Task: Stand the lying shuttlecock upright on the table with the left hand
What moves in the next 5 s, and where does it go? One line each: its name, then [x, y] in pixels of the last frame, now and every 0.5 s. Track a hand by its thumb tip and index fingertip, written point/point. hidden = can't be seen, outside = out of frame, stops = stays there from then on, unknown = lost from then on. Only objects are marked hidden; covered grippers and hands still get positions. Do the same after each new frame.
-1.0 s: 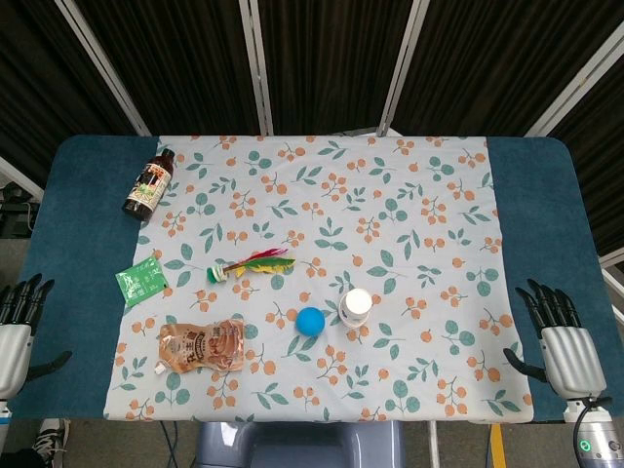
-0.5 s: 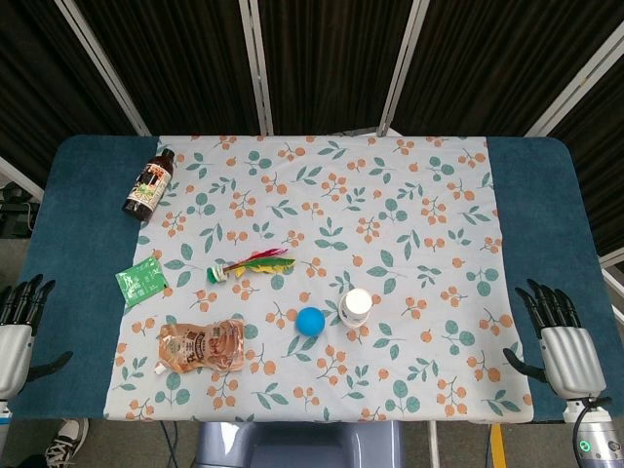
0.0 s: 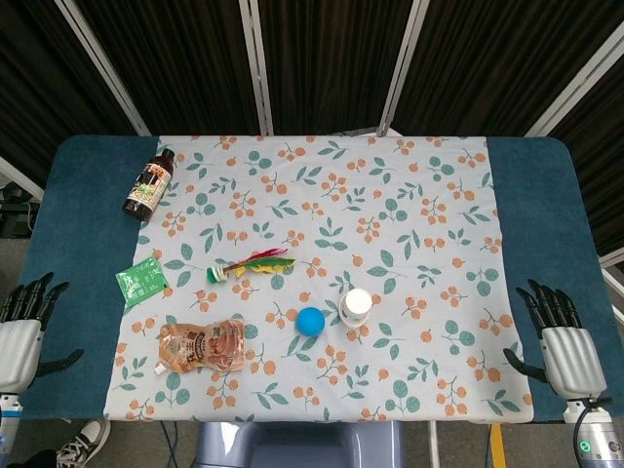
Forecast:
colorful feather shuttlecock: [252, 265] [252, 265] [252, 265] [252, 265] [252, 265] [252, 266] [253, 266] [261, 264] [256, 265] [228, 276] [231, 289]
left robot hand: [82, 351]/[67, 284] [134, 291]/[132, 251] [208, 259]/[207, 239] [245, 256]/[243, 239] [261, 264]/[261, 247] [268, 266]/[268, 252] [274, 262]/[274, 254] [278, 258]/[278, 251] [265, 258]/[266, 252] [227, 267]/[228, 261] [226, 277]/[226, 271]

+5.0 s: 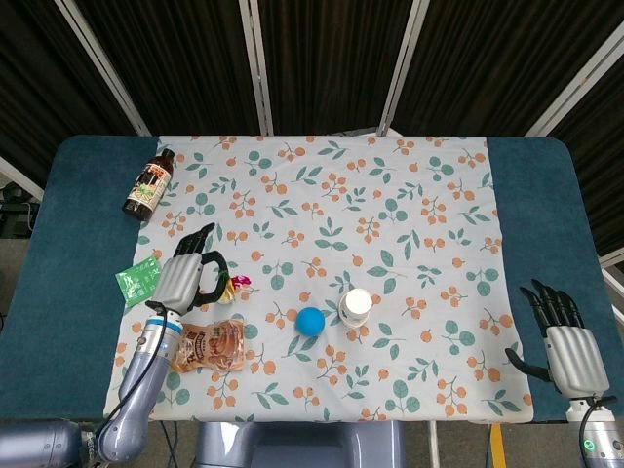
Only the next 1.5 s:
left robot hand: [226, 277]/[226, 271] [232, 283]/[232, 277] [230, 290]/[227, 248] [179, 311]/[177, 249]

